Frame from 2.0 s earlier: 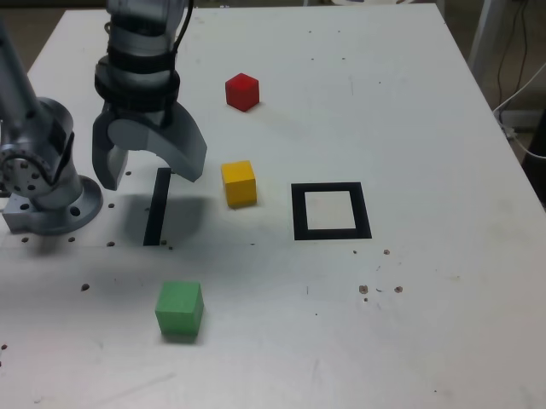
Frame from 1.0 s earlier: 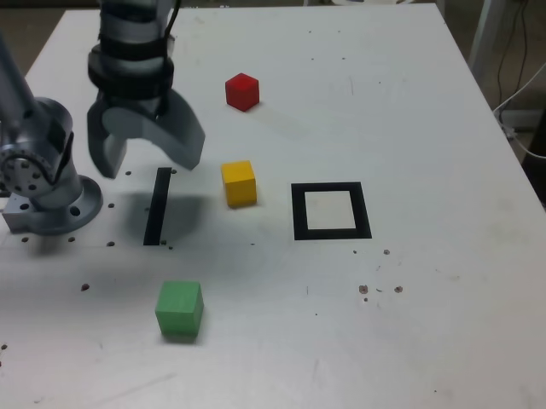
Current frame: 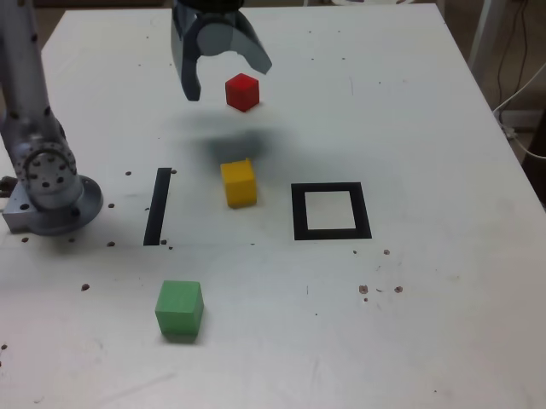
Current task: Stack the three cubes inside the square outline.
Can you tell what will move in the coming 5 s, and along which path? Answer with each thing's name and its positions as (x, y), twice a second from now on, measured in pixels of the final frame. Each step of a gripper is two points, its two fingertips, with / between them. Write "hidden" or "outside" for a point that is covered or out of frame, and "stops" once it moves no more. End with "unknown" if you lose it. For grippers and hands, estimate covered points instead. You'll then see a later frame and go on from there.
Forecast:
red cube: (242, 92) (242, 92) (242, 91) (242, 90) (242, 89) (262, 92) (285, 128) (306, 172) (314, 181) (321, 191) (327, 198)
gripper: (258, 91)/(194, 91) (269, 95)/(215, 94) (258, 106)/(220, 102) (237, 110)/(225, 109) (238, 109)/(227, 107) (263, 111)/(249, 109) (285, 148)/(269, 146) (306, 199)/(290, 194) (318, 213)/(302, 208) (319, 217)/(304, 212) (357, 227)/(308, 211)

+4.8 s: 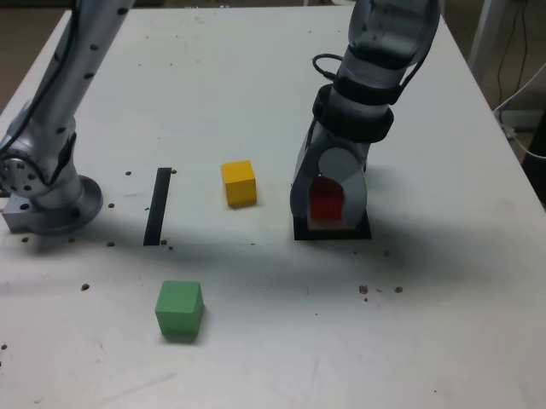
yellow cube: (239, 183) (239, 183) (239, 183) (239, 183) (239, 183) (242, 185) (242, 181) (270, 159) (306, 152) (321, 154) (325, 163)
gripper: (326, 218)/(309, 212) (373, 230)/(305, 207) (350, 180)/(280, 163) (289, 182)/(221, 167) (264, 203)/(207, 187) (243, 215)/(220, 208) (241, 208)/(226, 204) (263, 187)/(247, 184) (306, 175)/(289, 171) (323, 182)/(307, 177) (326, 191)/(310, 185)

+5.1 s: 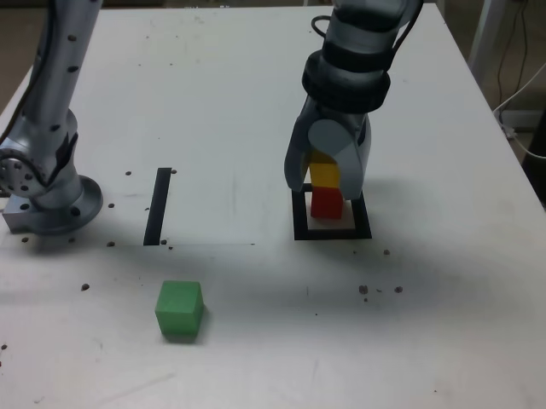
gripper: (327, 191)/(310, 186) (332, 197)/(310, 189) (374, 212)/(301, 186) (366, 192)/(290, 169) (279, 160)/(197, 141) (222, 219)/(135, 193) (208, 281)/(122, 250) (200, 334)/(121, 294) (175, 371)/(123, 335) (143, 354)/(125, 340) (141, 352)/(126, 341)

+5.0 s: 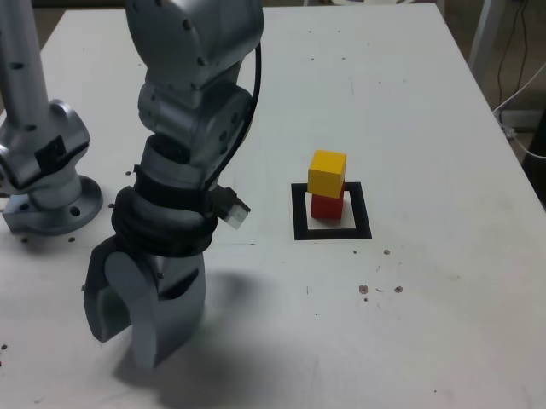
green cube: hidden (177, 296) (179, 285) (179, 282) (181, 285) (207, 285) (217, 284) hidden (224, 273) stops
gripper: (141, 352)/(126, 341) (135, 345)/(120, 334) (207, 331)/(122, 294) (225, 305)/(139, 275) (227, 327)/(147, 289) (230, 331)/(157, 295) (248, 337)/(172, 301) (230, 346)/(168, 313) (195, 342)/(163, 324) (224, 359)/(161, 322) (239, 299)/(159, 270)

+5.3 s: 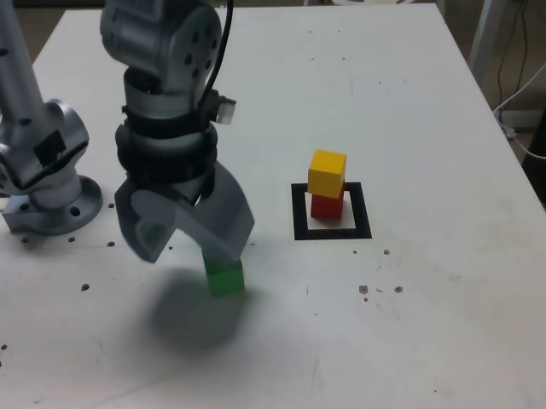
green cube: (223, 270) (223, 270) (223, 270) (223, 270) hidden hidden hidden hidden hidden (222, 174) (251, 165)
gripper: (247, 272)/(164, 248) (276, 271)/(206, 232) (269, 265)/(208, 219) (249, 278)/(197, 224) (251, 302)/(203, 242) (252, 305)/(209, 251) (229, 272)/(209, 251) (223, 264)/(208, 249) (208, 242)/(195, 228) (228, 186)/(211, 174) (277, 144)/(256, 138)

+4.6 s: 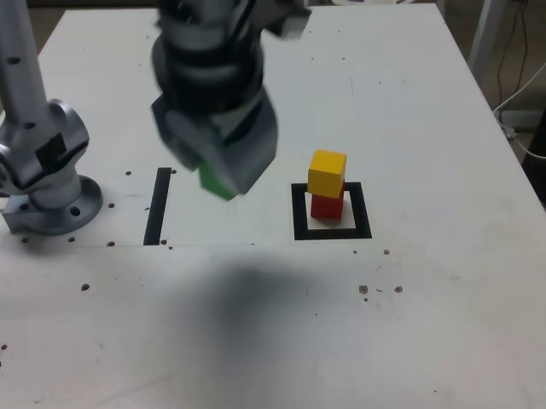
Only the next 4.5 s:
green cube: (222, 174) (258, 163) (295, 153) (324, 143) (323, 141) (324, 146) stops
gripper: (235, 174)/(217, 163) (288, 142)/(267, 136) (316, 148)/(295, 143) (331, 145)/(311, 141) (331, 142)/(311, 137) (333, 148)/(312, 143) (378, 163)/(302, 142) (371, 142)/(292, 123) (282, 118)/(201, 102) (210, 183)/(133, 168)

